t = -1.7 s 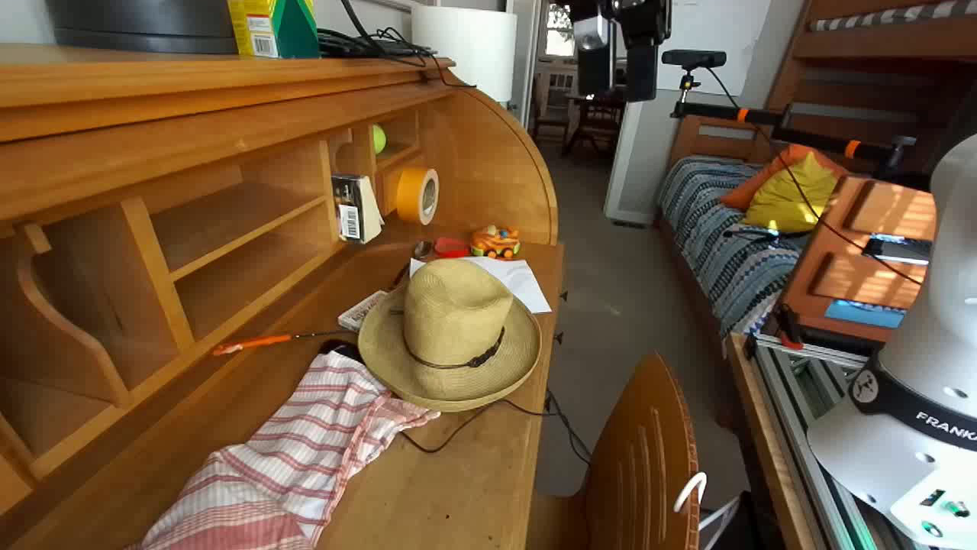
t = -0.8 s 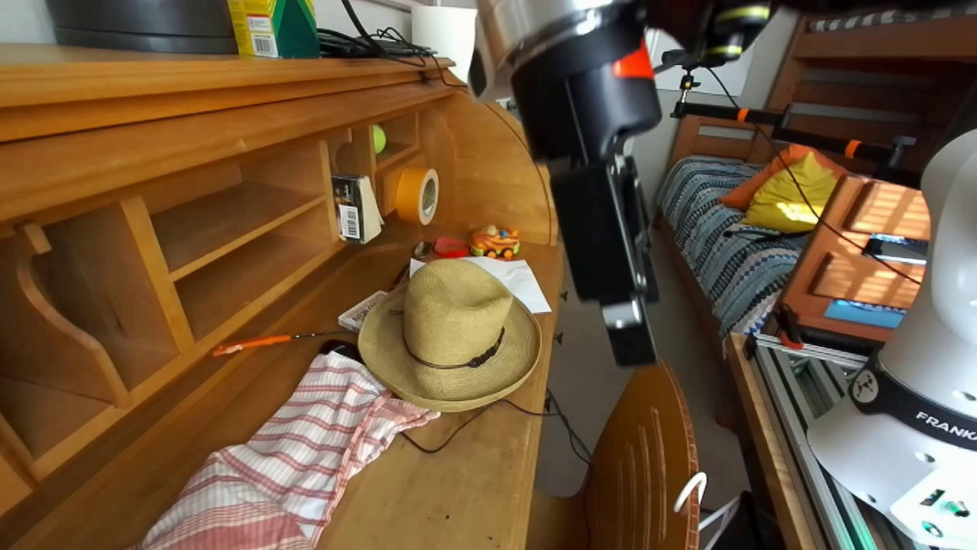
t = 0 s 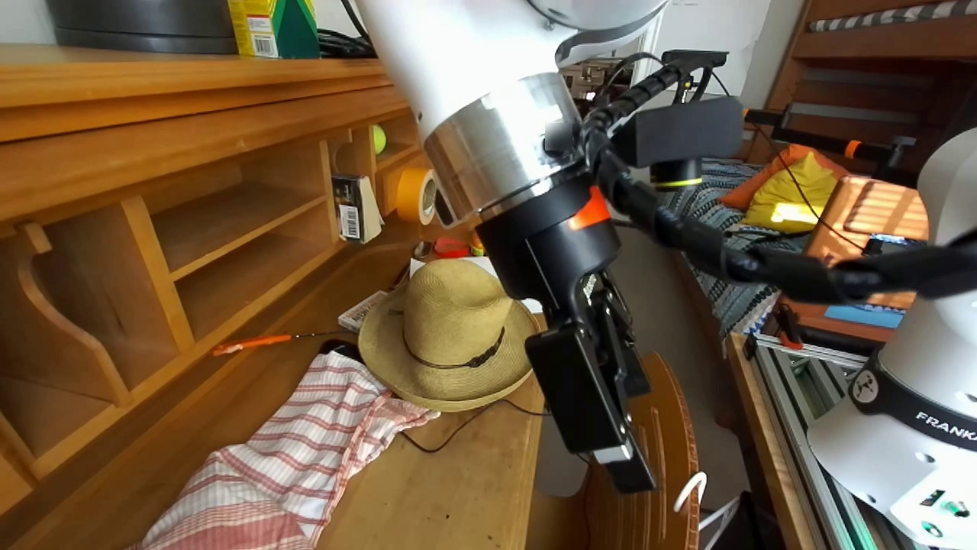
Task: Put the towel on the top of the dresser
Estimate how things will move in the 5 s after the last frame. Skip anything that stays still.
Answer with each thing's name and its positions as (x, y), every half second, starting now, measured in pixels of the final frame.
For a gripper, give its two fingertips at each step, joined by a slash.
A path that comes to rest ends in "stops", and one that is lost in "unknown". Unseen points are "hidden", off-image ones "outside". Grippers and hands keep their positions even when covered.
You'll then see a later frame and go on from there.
red and white striped towel: (290, 466) (290, 466) (290, 466) (290, 466) (290, 466) (290, 466) (290, 466) (290, 466) (290, 466) (288, 473) (305, 437)
gripper: (637, 391)/(638, 476) (503, 465)/outside outside outside outside outside outside outside outside outside (424, 513)/(418, 519)

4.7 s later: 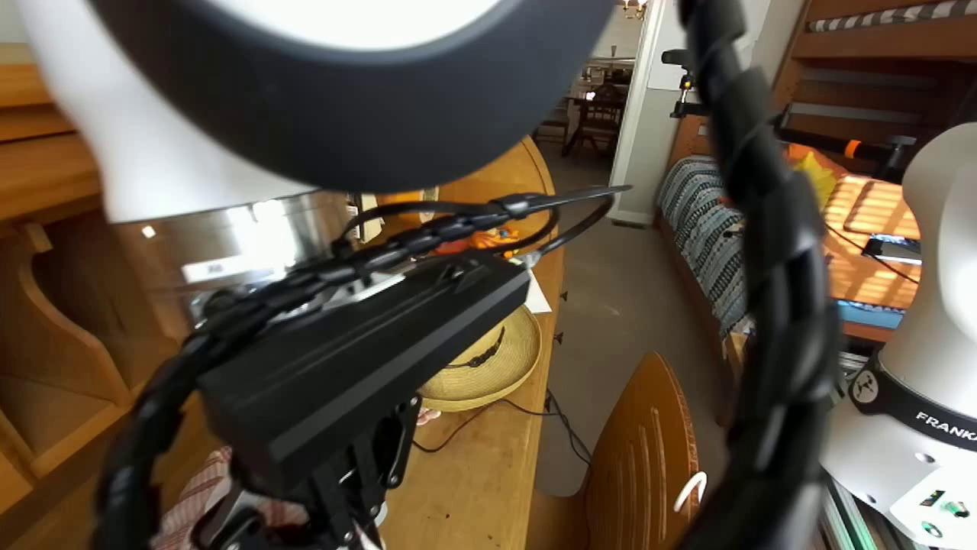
red and white striped towel: (287, 477) (313, 417) (340, 357) (366, 302) (387, 250) (445, 170) (454, 152) (475, 127) (486, 114) (480, 105) (446, 66)
gripper: outside (425, 512)/(419, 518) (379, 266)/(373, 267) (419, 66)/(414, 64) (418, 29)/(414, 27) outside outside outside outside outside outside

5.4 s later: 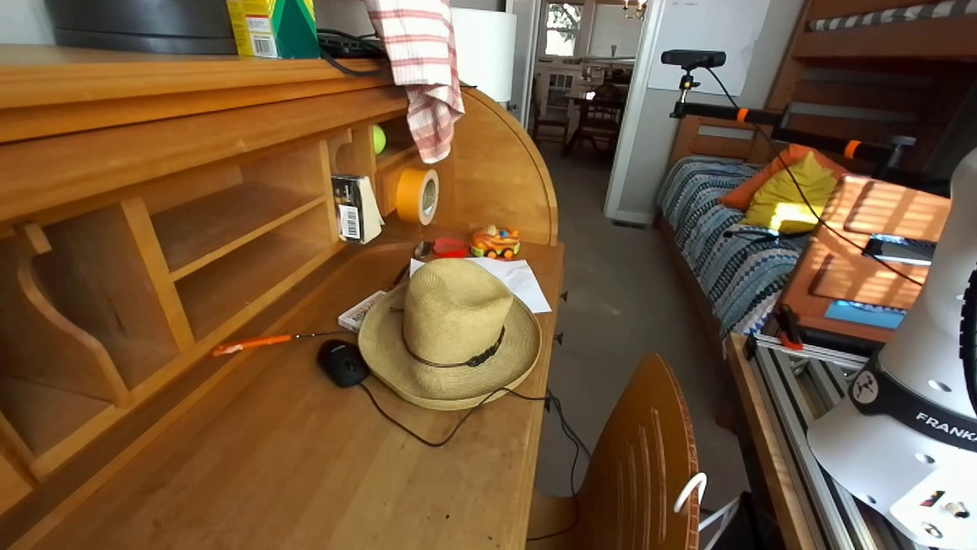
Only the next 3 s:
red and white striped towel: (423, 49) (425, 51) (409, 37) (391, 51) (390, 66) stops

